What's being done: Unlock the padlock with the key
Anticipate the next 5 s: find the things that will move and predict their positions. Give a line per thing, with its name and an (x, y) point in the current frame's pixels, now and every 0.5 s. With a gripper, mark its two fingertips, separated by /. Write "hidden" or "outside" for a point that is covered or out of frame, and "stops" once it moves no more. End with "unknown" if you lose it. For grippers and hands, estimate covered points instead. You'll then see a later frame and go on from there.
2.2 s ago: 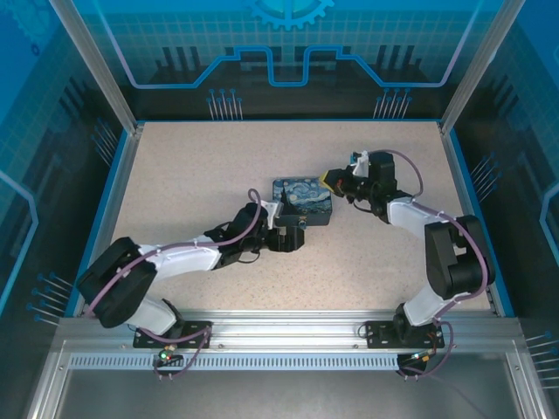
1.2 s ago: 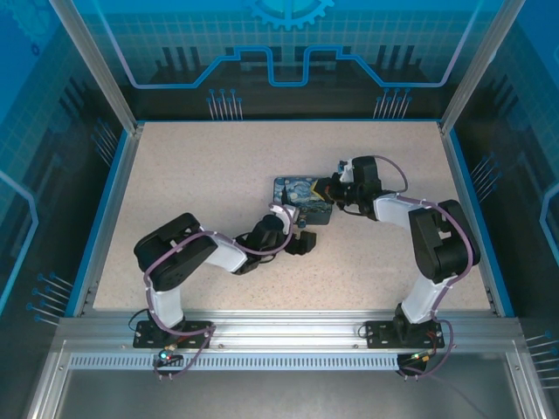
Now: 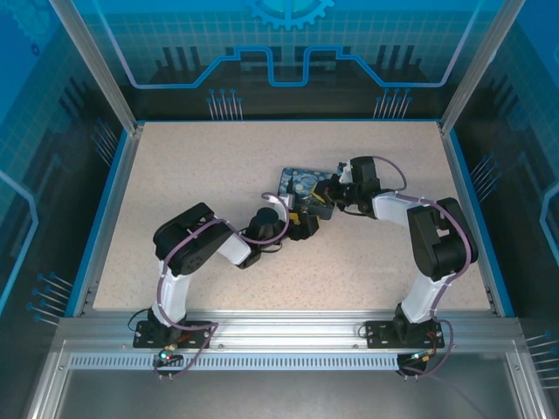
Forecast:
small blue padlock: (301, 217) (301, 217) hidden (301, 210) (302, 210) (302, 208) stops
robot's left gripper: (301, 216)/(318, 219) (297, 216)/(317, 220) (302, 216)/(322, 224) (306, 212)/(323, 215) (305, 213)/(315, 213) (306, 213)/(315, 213) (304, 213)/(311, 212) (303, 214)/(308, 214) (304, 213)/(311, 212) (305, 212)/(307, 212) (301, 211)/(303, 210)

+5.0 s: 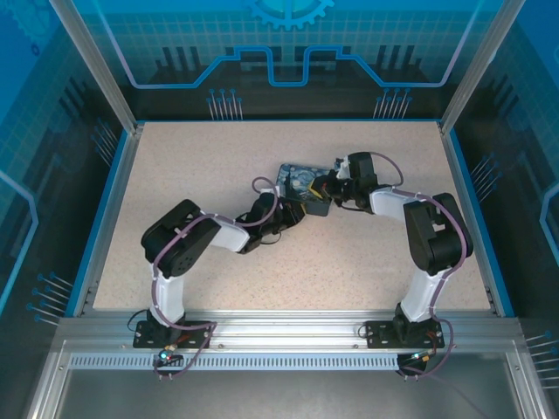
small blue padlock: (301, 205) (301, 206) (302, 203) (305, 196) (305, 197) (306, 197) (306, 197) (306, 197) (306, 196) stops
small silver key: (307, 191) (318, 165) (319, 207) (321, 218) (317, 213) (315, 209) (313, 205) (312, 202) (311, 202) stops
robot's left gripper: (301, 211)/(303, 210) (299, 212)/(300, 210) (301, 206)/(302, 204) (304, 197)/(304, 195) stops
robot's right gripper: (310, 187)/(310, 187) (322, 158)/(322, 159) (326, 210)/(326, 210) (324, 215)/(324, 216) (321, 210)/(321, 210) (319, 206)/(319, 206) (316, 203)/(316, 203) (314, 202)/(315, 202) stops

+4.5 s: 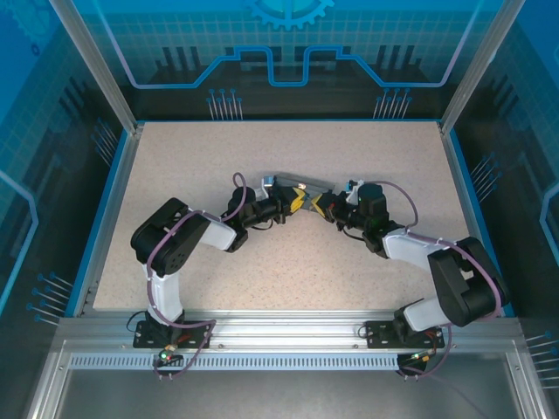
small silver key: (310, 202) (308, 199) (306, 197) (303, 195) (301, 194) (301, 196) (301, 201) (301, 203) (300, 206) hidden hidden
robot's right gripper: (314, 201)/(314, 201) (313, 200)/(313, 200) (308, 196)/(308, 196) (305, 193)/(305, 193) (302, 190)/(302, 190) (303, 189)/(305, 195) (308, 188)/(316, 202) (312, 192)/(322, 191) (305, 205)/(315, 197) (302, 214)/(310, 206) (304, 213)/(311, 205)

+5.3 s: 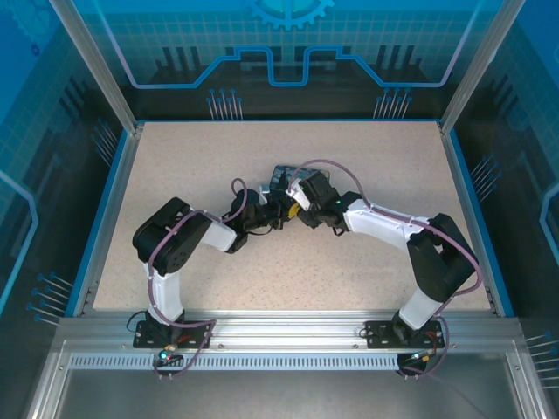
blue Starry Night tin box: (299, 188) (299, 187) (300, 186) (298, 187) (296, 189) (295, 188) (293, 183) (292, 179) stops
small blue padlock: (298, 203) (295, 203) (294, 203) (293, 208) (292, 213) (291, 214) (290, 210) (290, 205) stops
robot's left gripper: (299, 204)/(299, 202) (298, 203)/(298, 201) (298, 203)/(298, 201) (295, 211)/(295, 210) (282, 228)/(294, 210) (252, 210)/(272, 198) (248, 206)/(270, 196) (239, 188)/(263, 178) (243, 184)/(266, 172) (247, 182)/(268, 168) (245, 181)/(263, 165)
robot's right gripper: (305, 212)/(311, 205) (305, 207)/(305, 207) (298, 212)/(306, 206) (305, 211)/(317, 209) (295, 219)/(308, 221) (292, 205)/(305, 209) (297, 192)/(311, 197) (300, 190)/(313, 194) (299, 203)/(311, 206) (288, 211)/(299, 213) (286, 209)/(296, 210)

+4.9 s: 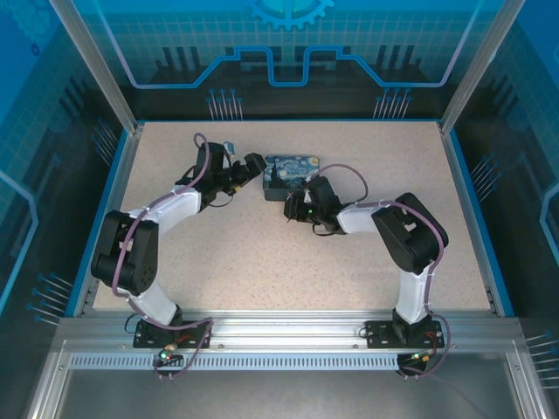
blue Starry Night tin box: (292, 178) (292, 178) (292, 178) (292, 178) (292, 181) (296, 187) (300, 193) (304, 195) stops
small blue padlock: (290, 204) (290, 204) (290, 204) (290, 204) (291, 207) (301, 212) (309, 216) (314, 217) stops
small silver key: (290, 216) (290, 216) (290, 216) (290, 216) (291, 219) (300, 223) (308, 227) (311, 228) stops
robot's left gripper: (245, 180)/(264, 165) (245, 180)/(261, 164) (244, 182)/(259, 164) (245, 180)/(259, 162) (245, 180)/(259, 162) (244, 182)/(263, 168) (248, 186)/(274, 181) (251, 196)/(278, 194) stops
robot's right gripper: (286, 209)/(296, 210) (285, 208)/(294, 209) (285, 207)/(292, 207) (286, 207)/(291, 207) (290, 210)/(291, 210) (305, 217)/(305, 217) (309, 221)/(309, 221) (312, 222)/(313, 222) (314, 223)/(317, 224) stops

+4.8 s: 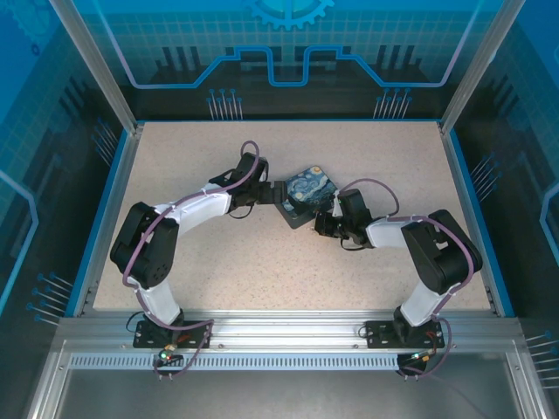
small blue padlock: (318, 217) (318, 217) (319, 217) (319, 216) (326, 211) (333, 205) (336, 205) (337, 207) (326, 214) (266, 239) (237, 249)
small silver key: (314, 228) (314, 227) (314, 227) (314, 226) (321, 220) (328, 214) (331, 215) (332, 217) (322, 224) (266, 250) (239, 260)
robot's left gripper: (253, 194)/(281, 193) (253, 195)/(281, 196) (255, 193)/(284, 200) (256, 193)/(284, 200) (258, 193)/(286, 200) (259, 192)/(286, 199) (259, 192)/(287, 199) (259, 183)/(288, 189) (236, 179)/(267, 180) (199, 179)/(230, 171) (198, 182)/(230, 174)
robot's right gripper: (316, 225)/(318, 225) (317, 225)/(318, 225) (316, 225)/(317, 225) (316, 222)/(316, 222) (320, 217)/(320, 218) (331, 207)/(331, 208) (336, 206)/(336, 207) (340, 206)/(341, 207) (331, 216)/(332, 216) (267, 242)/(268, 243) (233, 257)/(234, 257)

